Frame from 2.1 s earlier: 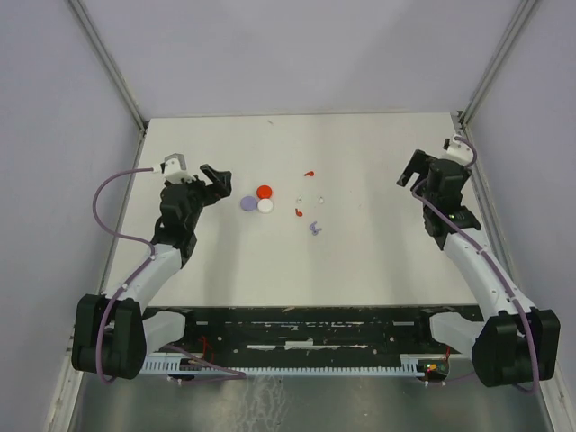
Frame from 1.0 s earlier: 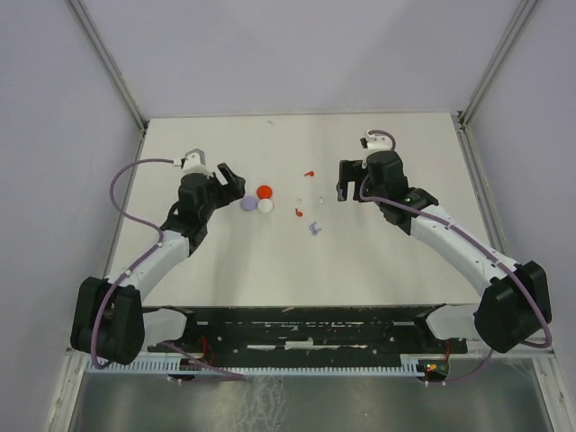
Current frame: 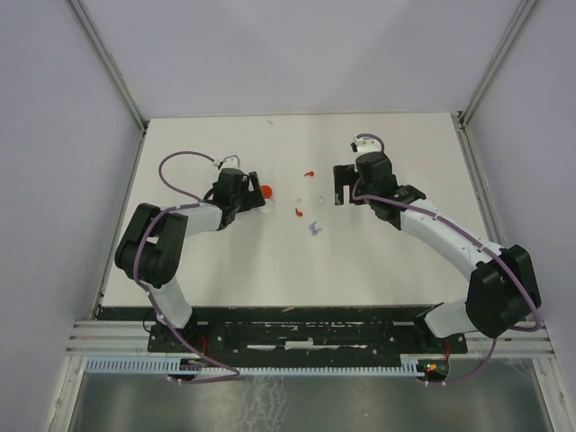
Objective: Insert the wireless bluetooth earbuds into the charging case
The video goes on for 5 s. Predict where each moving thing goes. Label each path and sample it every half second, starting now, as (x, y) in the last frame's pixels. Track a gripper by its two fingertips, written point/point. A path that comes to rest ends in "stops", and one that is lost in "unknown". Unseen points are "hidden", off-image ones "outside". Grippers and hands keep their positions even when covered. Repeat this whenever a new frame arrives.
white charging case: (266, 206) (271, 206) (277, 207) (277, 208) (278, 208) (279, 209) (280, 209) hidden (284, 211) stops
robot's left gripper: (238, 203)/(262, 197) (249, 206)/(272, 201) (234, 201)/(259, 193) (205, 207)/(227, 193) (203, 204)/(223, 190) (203, 205)/(223, 191) (200, 205)/(221, 191) (214, 201)/(232, 189) (254, 201)/(269, 193) (271, 196)/(283, 190) (285, 200)/(293, 196)
robot's right gripper: (337, 192)/(366, 188) (333, 193)/(362, 189) (302, 199)/(329, 189) (263, 204)/(283, 188) (250, 214)/(268, 198) (250, 215)/(267, 201) (253, 213)/(265, 202) (267, 211)/(279, 201) (279, 202)/(292, 192) (280, 209)/(292, 198) (285, 209)/(297, 199)

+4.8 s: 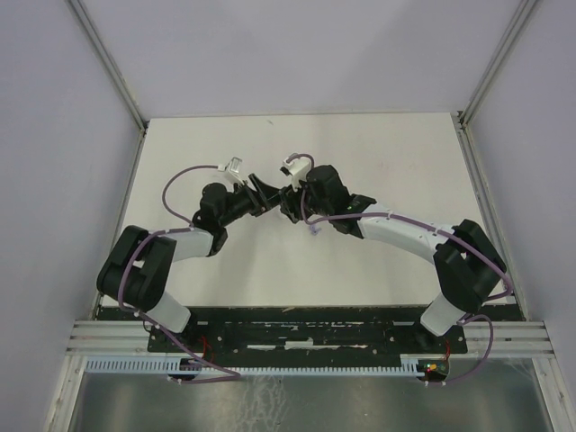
purple charging case: hidden hidden hidden hidden hidden (302, 203) (302, 203) (301, 202) (299, 197) (296, 191) (294, 188)
robot's left gripper: (282, 199)/(291, 194) (289, 201)/(295, 197) (294, 203)/(299, 200) (297, 203)/(299, 200) (297, 202)/(299, 201) (298, 202)/(299, 201) (298, 202)/(299, 201) (298, 201)/(299, 200) (296, 197)/(298, 195) (294, 190)/(295, 188) (292, 188)/(293, 186)
robot's right gripper: (282, 209)/(294, 198) (287, 210)/(300, 200) (292, 211)/(304, 201) (293, 209)/(306, 199) (292, 209)/(307, 197) (300, 197)/(324, 182) (312, 196)/(340, 184) (307, 205)/(333, 194) (304, 206)/(330, 195) (302, 200)/(328, 191) (300, 200)/(325, 191)

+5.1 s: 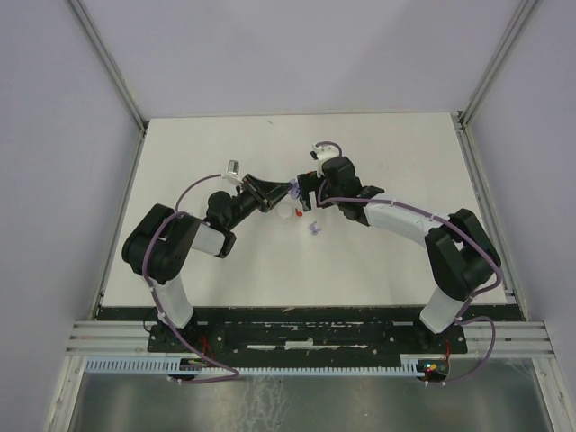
purple charging case: (294, 188) (292, 188) (287, 196) (283, 203) (276, 197) (270, 190) (267, 189) (265, 189) (262, 190) (259, 191) (256, 192)
robot's left gripper: (292, 188)/(293, 186) (290, 188)/(291, 185) (292, 189)/(293, 186) (284, 201)/(284, 198) (268, 193)/(268, 190) (265, 188)/(265, 185) (262, 188)/(262, 185) (260, 187)/(259, 184) (257, 189)/(256, 186) (254, 189)/(253, 186) (251, 191)/(251, 187)
robot's right gripper: (300, 199)/(325, 191) (298, 204)/(323, 195) (302, 202)/(327, 194) (316, 195)/(344, 188) (315, 211)/(334, 205) (308, 223)/(327, 216) (305, 232)/(323, 225) (299, 231)/(317, 224) (291, 239)/(309, 231) (290, 240)/(307, 231) (294, 230)/(307, 221)

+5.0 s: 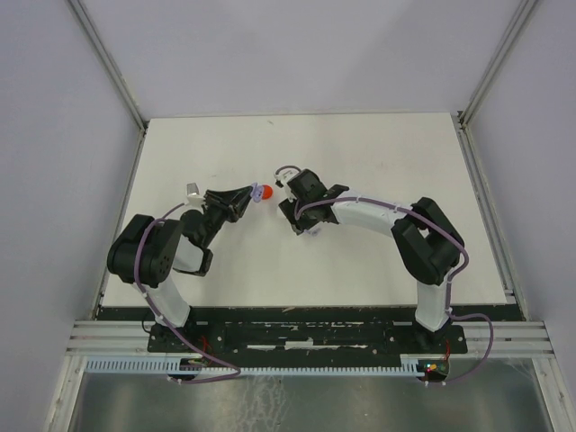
robot's right gripper: (294, 229)/(307, 220) (299, 235)/(309, 227) (300, 234)/(309, 227) (301, 231)/(308, 226) (302, 230)/(306, 227) (309, 219)/(313, 217) (321, 203)/(325, 201) (331, 199)/(335, 198) (358, 192)/(362, 192) (367, 191)/(372, 191) (368, 191)/(372, 191)

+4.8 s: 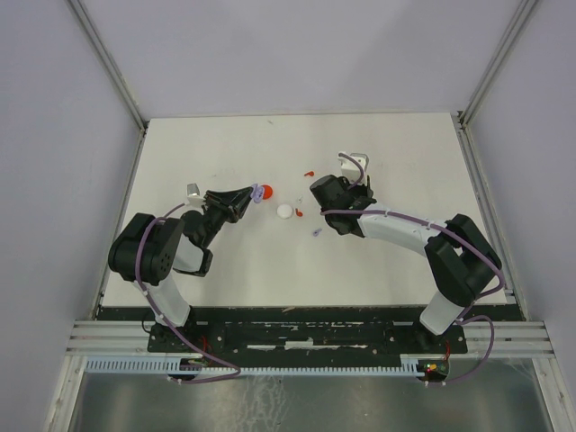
purple charging case: (257, 193) (257, 193) (257, 193) (259, 193) (273, 195) (286, 197) stops
robot's left gripper: (252, 192)/(251, 188) (252, 192)/(251, 188) (252, 192)/(251, 188) (252, 192)/(251, 188) (270, 194)/(269, 191) (282, 194)/(281, 190) stops
robot's right gripper: (368, 191)/(372, 191) (368, 191)/(372, 191) (368, 191)/(372, 191) (368, 191)/(372, 191) (345, 181)/(349, 181) (304, 171)/(308, 169) (289, 179)/(293, 177) (287, 183)/(290, 180) (287, 187)/(290, 185) (288, 192)/(291, 190) (289, 194)/(292, 192)

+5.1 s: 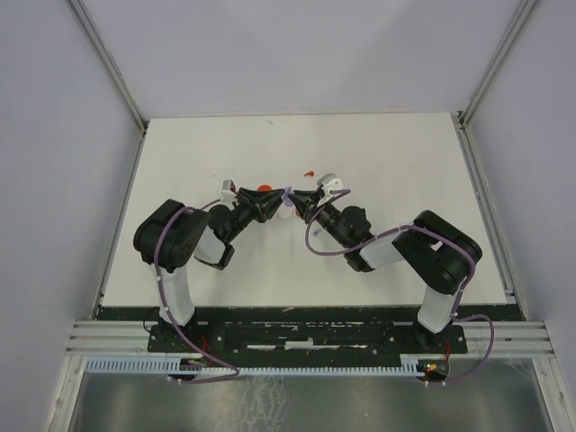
robot's right gripper: (289, 195)/(292, 192) (289, 187)/(301, 179) (300, 183)/(330, 173) (303, 206)/(331, 194) (295, 203)/(323, 191) (286, 201)/(314, 188) (286, 197)/(314, 185) (288, 196)/(316, 184) (288, 195)/(316, 183) (288, 195)/(316, 184) (292, 197)/(320, 186)

